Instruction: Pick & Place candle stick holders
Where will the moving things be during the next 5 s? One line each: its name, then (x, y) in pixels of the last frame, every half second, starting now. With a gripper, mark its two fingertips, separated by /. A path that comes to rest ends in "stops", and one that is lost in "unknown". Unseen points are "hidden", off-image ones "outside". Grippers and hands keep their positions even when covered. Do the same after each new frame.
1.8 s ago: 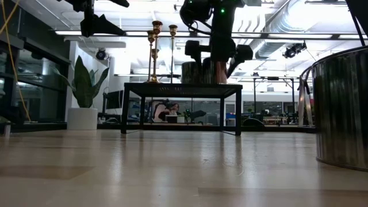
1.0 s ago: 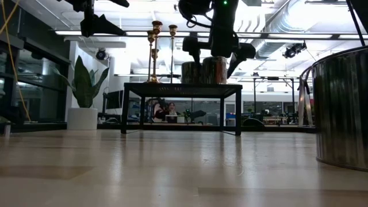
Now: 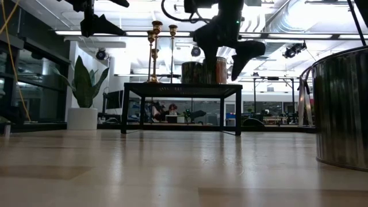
robot's right gripper: (234, 79)/(212, 69) (241, 55)/(219, 63) (291, 5)/(254, 35) outside (243, 27)/(236, 52) (230, 37)/(226, 43) (216, 52)/(218, 60) (209, 69)/(215, 75) (205, 70)/(214, 76) (198, 59)/(205, 66) (199, 53)/(202, 68)

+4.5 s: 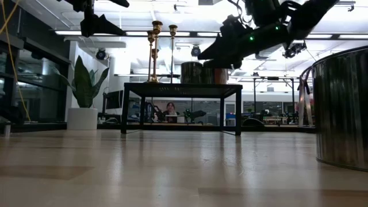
metal tin with cream label and tag: (352, 109) (352, 109) (352, 109) (352, 109) (352, 109) (352, 109) (352, 109) (352, 109) (352, 109) (353, 108) (343, 106)
robot's right gripper: (198, 59)/(205, 66) (199, 53)/(202, 68) (242, 36)/(229, 56) (342, 36)/(289, 66) outside/(360, 98) outside/(365, 99) outside/(348, 110) outside/(337, 111) outside/(325, 118) outside/(302, 122) outside/(277, 113)

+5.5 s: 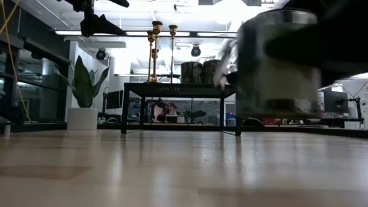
metal tin with cream label and tag: (278, 64) (214, 41) (198, 49) (187, 56) (190, 61) (193, 66) stops
robot's right gripper: (272, 56)/(233, 81) (193, 37)/(198, 50) (179, 46)/(196, 53) (170, 52)/(189, 58) (175, 61)/(194, 66) (178, 66)/(197, 71) (179, 70)/(197, 74) (177, 70)/(195, 75) (174, 67)/(195, 73) (174, 62)/(194, 68) (174, 58)/(194, 65)

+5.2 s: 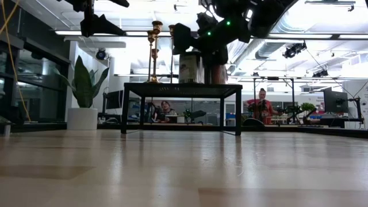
robot's right gripper: (173, 54)/(193, 62) (175, 46)/(193, 53) (164, 29)/(176, 38) (173, 46)/(179, 51) (181, 60)/(181, 61) (185, 64)/(185, 64) (183, 62)/(183, 62) (208, 54)/(208, 54) (265, 50)/(265, 50) (288, 54)/(288, 54) (300, 47)/(300, 47)

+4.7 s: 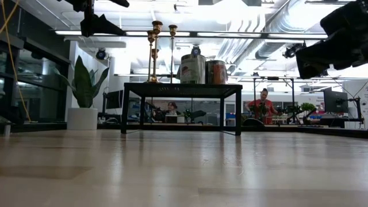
robot's left gripper: (124, 32)/(128, 6) (124, 32)/(128, 6) (124, 32)/(128, 6) (124, 32)/(128, 6) (117, 32)/(120, 6) (90, 48)/(86, 21) (90, 55)/(85, 29) (85, 73)/(79, 49) (82, 78)/(74, 56) (73, 78)/(57, 50) (72, 79)/(55, 51)
robot's right gripper: (295, 56)/(295, 56) (300, 44)/(300, 44) (298, 46)/(298, 46) stops

